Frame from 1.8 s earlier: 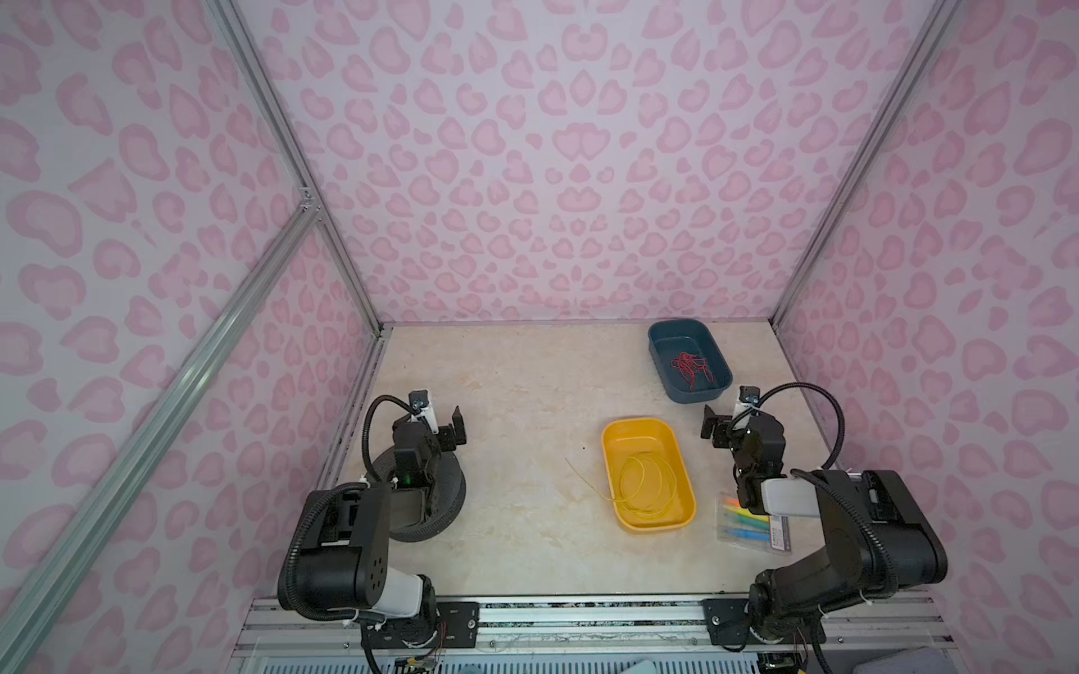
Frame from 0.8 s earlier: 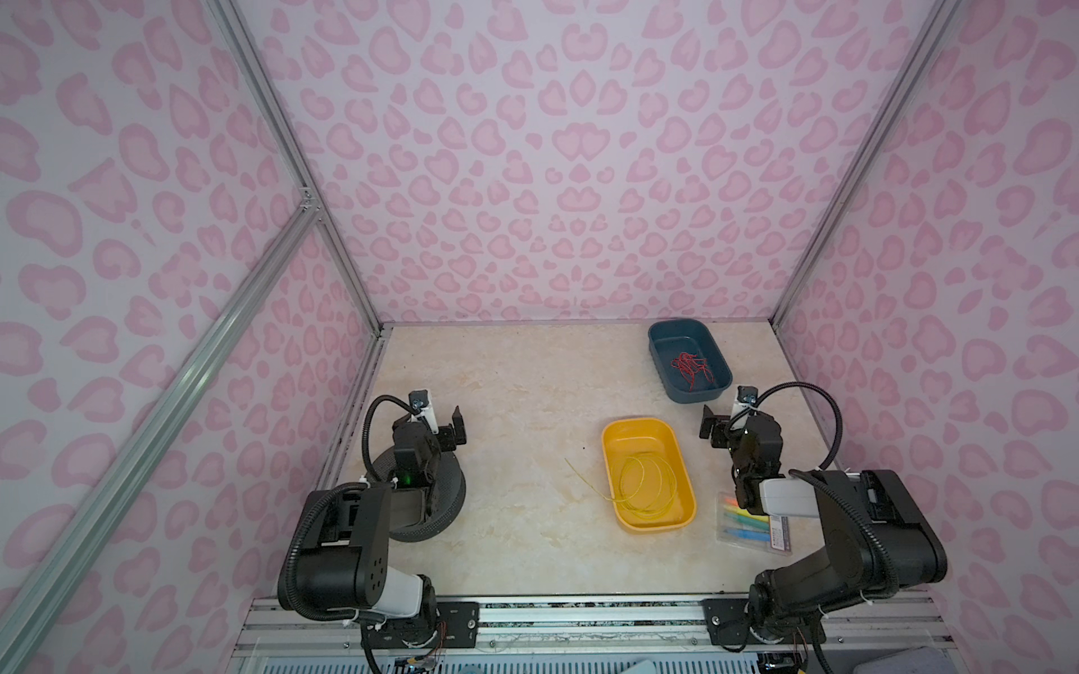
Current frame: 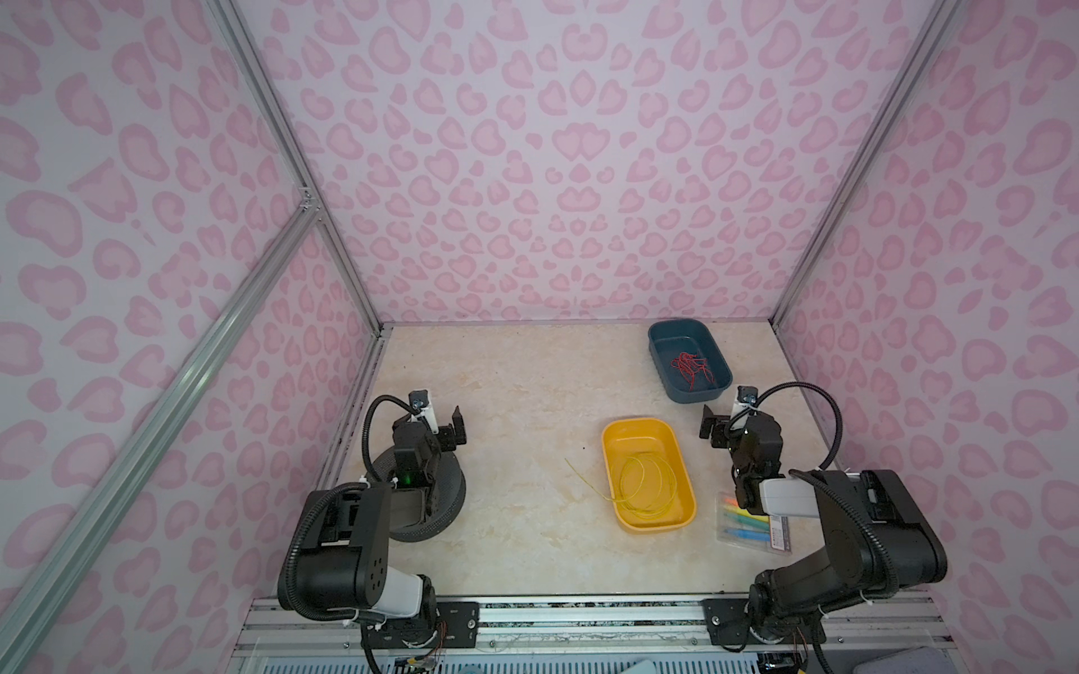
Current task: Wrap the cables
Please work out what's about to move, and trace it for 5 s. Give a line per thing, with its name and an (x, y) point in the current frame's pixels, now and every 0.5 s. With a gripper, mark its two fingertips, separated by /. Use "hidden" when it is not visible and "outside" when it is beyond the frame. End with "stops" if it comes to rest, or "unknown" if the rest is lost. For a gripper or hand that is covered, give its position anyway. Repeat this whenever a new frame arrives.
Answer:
yellow plastic tray: (647, 473) (647, 473) (647, 473) (647, 473) (647, 473) (647, 473) (647, 473) (636, 454) (611, 402) (602, 366) (605, 364)
thin yellow cable: (637, 482) (637, 482) (637, 482) (637, 482) (637, 482) (637, 482) (637, 482) (632, 464) (612, 413) (604, 377) (605, 374)
robot's left gripper: (416, 412)/(457, 409) (416, 412)/(457, 409) (410, 385)/(453, 382) (406, 373)/(443, 358) (449, 422)/(473, 405) (485, 451)/(506, 442) stops
robot's right gripper: (706, 408)/(749, 410) (706, 408)/(749, 410) (706, 391)/(752, 393) (698, 367)/(742, 382) (695, 419)/(706, 423) (681, 464)/(690, 465) (680, 475)/(687, 476) (673, 464)/(675, 464) (641, 400)/(643, 400) (631, 364)/(633, 364) (634, 362)/(635, 363)

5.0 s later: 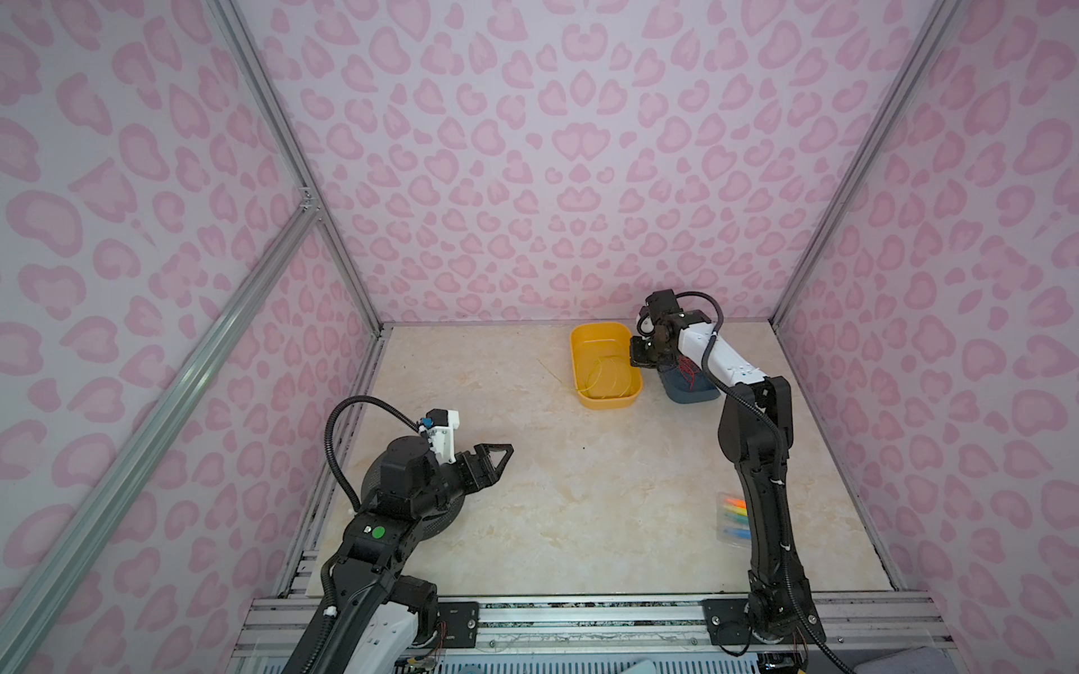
dark grey spool: (415, 490) (415, 490) (415, 490) (415, 490) (453, 485) (510, 477) (561, 471) (577, 470) stops
robot's left gripper: (487, 457)/(511, 448) (483, 452)/(510, 443) (442, 457)/(476, 440) (415, 470)/(450, 446) (423, 474)/(455, 449) (500, 459)/(533, 447) (599, 454)/(635, 452) (606, 437)/(645, 439) (491, 434)/(531, 426) (468, 455)/(509, 446) (476, 472)/(514, 462)
robot's right gripper: (634, 362)/(635, 363) (637, 348)/(645, 349) (647, 372)/(672, 371) (644, 416)/(664, 418) (637, 418)/(669, 419) (648, 417)/(681, 420) (663, 416)/(696, 424) (662, 419)/(694, 428) (631, 433)/(657, 434) (631, 421)/(652, 422) (625, 372)/(644, 376)

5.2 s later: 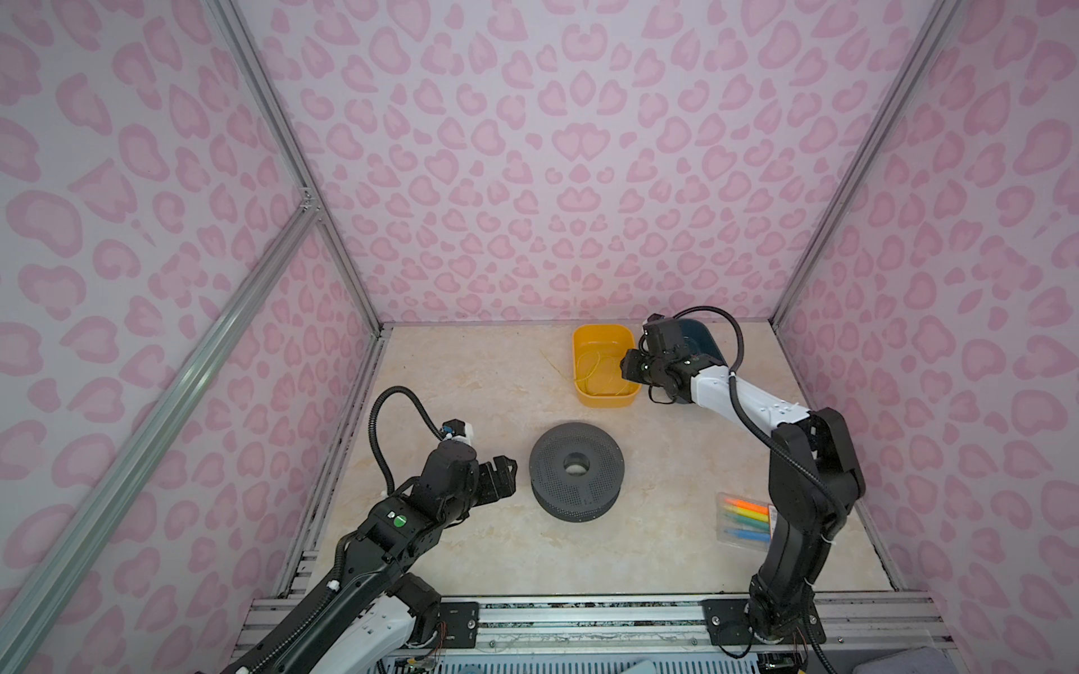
thin yellow cable: (605, 374) (605, 374) (604, 372) (601, 364) (599, 356) (603, 380) (608, 390) (607, 394) (606, 399) (608, 404) (645, 390)
robot's left gripper: (477, 473)/(515, 464) (492, 445)/(532, 437) (499, 442)/(538, 433) (488, 444)/(527, 435) (484, 430)/(524, 421) (540, 410)/(567, 396) (562, 409)/(583, 394) (574, 415)/(589, 403) (577, 406)/(583, 402) (568, 403)/(569, 403) (543, 407)/(544, 406)
robot's right gripper: (620, 364)/(636, 367) (617, 366)/(624, 368) (609, 362)/(614, 363) (612, 341)/(613, 341) (619, 321)/(620, 321) (629, 376)/(630, 376) (635, 379)/(636, 380) (631, 383)/(632, 383) (629, 387)/(630, 387) (644, 391)/(645, 392) (695, 376)/(697, 377)

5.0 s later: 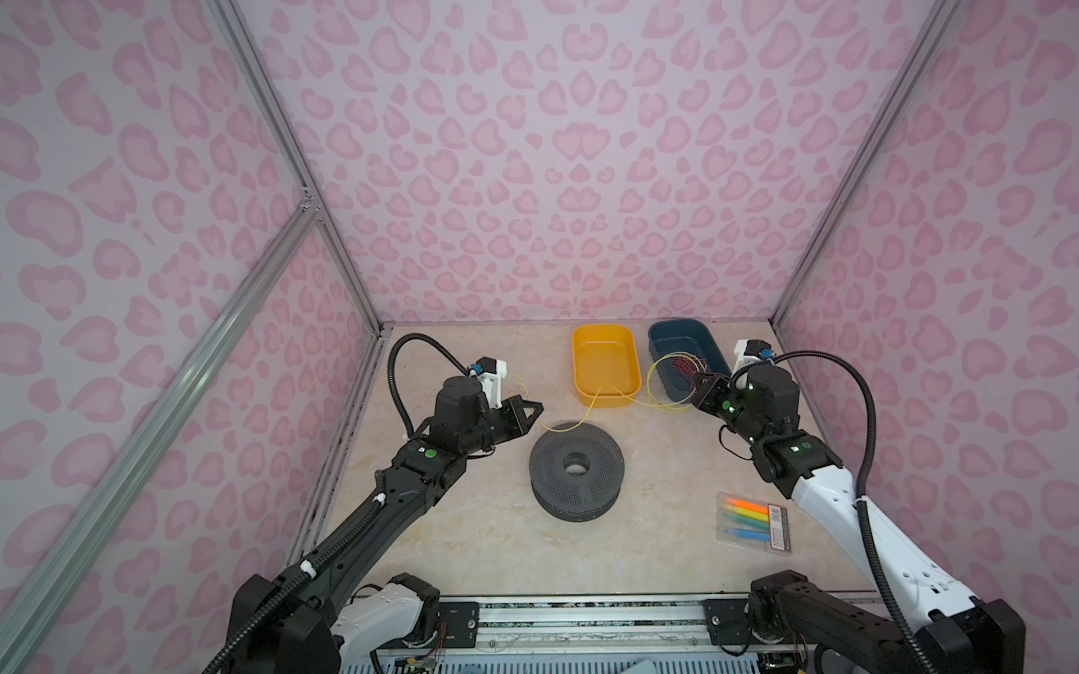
thin yellow cable: (647, 389) (661, 389) (664, 386) (656, 390) (651, 397) (644, 411) (635, 412) (642, 394) (646, 380) (636, 381) (644, 378)
robot's left gripper: (541, 407)/(542, 407) (513, 410)/(514, 410) (502, 414)/(503, 413) (495, 411)/(496, 411) (500, 401)/(501, 401) (509, 400)/(510, 399) (511, 396)/(512, 396) (509, 395)/(510, 395) (507, 388)/(508, 388) (460, 376)/(482, 369) (482, 389)/(511, 384)
robot's right gripper: (696, 375)/(698, 375) (721, 379)/(722, 380) (722, 387)/(723, 387) (715, 397)/(715, 397) (696, 391)/(700, 395) (702, 385)/(719, 403) (616, 396)/(631, 417) (585, 390)/(585, 395) (597, 388)/(597, 388) (615, 386)/(615, 387) (618, 381)/(619, 382)

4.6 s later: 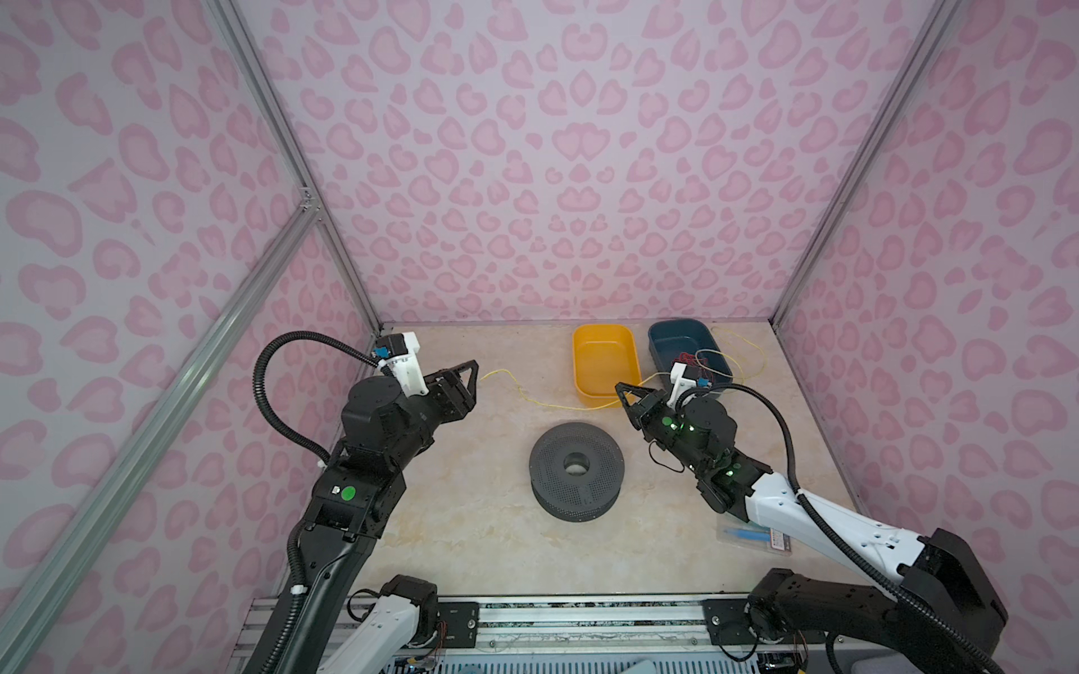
thin yellow cable: (634, 382) (647, 376) (655, 375) (657, 379) (659, 381) (659, 377) (663, 362) stops
robot's left gripper: (452, 371)/(477, 364) (489, 389)/(518, 384) (502, 386)/(512, 382) (502, 385)/(503, 385) (475, 391)/(486, 388) (504, 358)/(535, 362) (601, 400)/(624, 418) (602, 407)/(608, 413) (592, 408)/(593, 409) (581, 408)/(582, 409) (575, 413)/(576, 414)
robot's right gripper: (617, 385)/(617, 386) (615, 383)/(616, 384) (611, 388)/(612, 388) (636, 381)/(636, 382) (655, 382)/(655, 383) (643, 377)/(643, 378) (621, 385)/(622, 386) (614, 390)/(615, 391) (617, 379)/(627, 389) (694, 374)/(709, 388) (682, 371)/(710, 371)

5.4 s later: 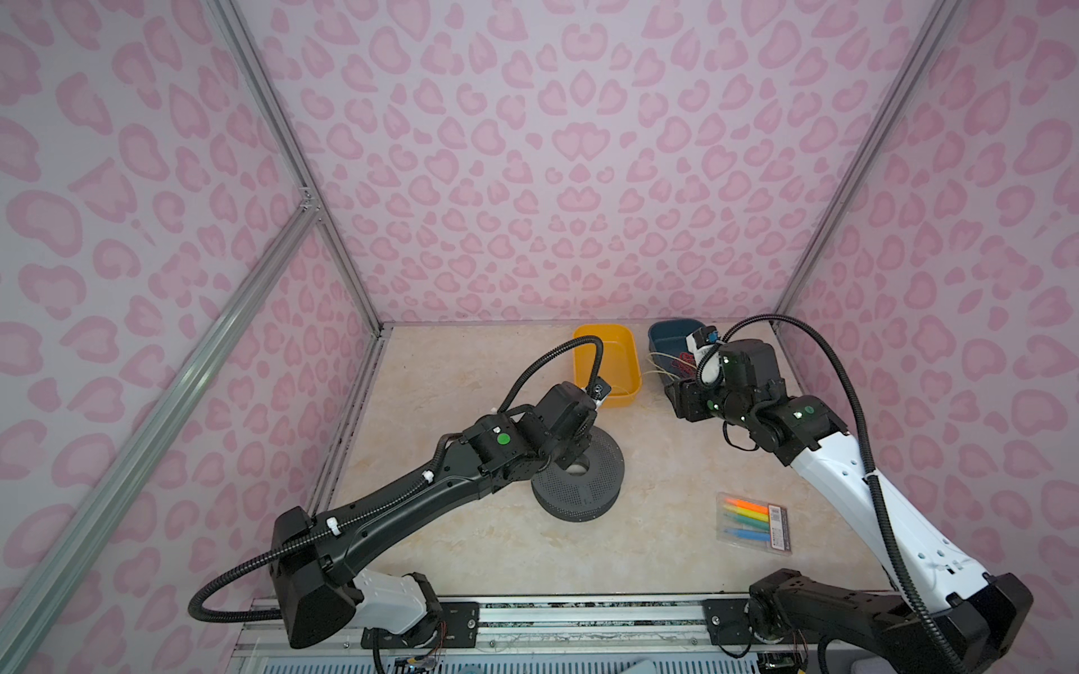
thin yellow cable: (659, 372) (661, 371) (675, 367) (710, 355) (729, 352) (720, 363) (696, 382) (666, 389) (625, 391) (604, 393) (597, 399)
robot's left gripper: (571, 421)/(572, 422) (571, 423)/(572, 424) (569, 421)/(570, 422) (557, 429)/(558, 430) (557, 438)/(558, 439) (553, 434)/(554, 435) (542, 405)/(565, 427) (628, 390)/(648, 412) (694, 401)/(705, 417) (686, 399)/(697, 412) (677, 389)/(696, 411)
robot's right gripper: (666, 389)/(695, 383) (669, 385)/(692, 380) (683, 385)/(685, 385) (749, 327)/(751, 327) (786, 327)/(787, 328) (784, 347)/(785, 348) (771, 360)/(772, 361) (731, 365)/(732, 365) (713, 369)/(713, 370) stops

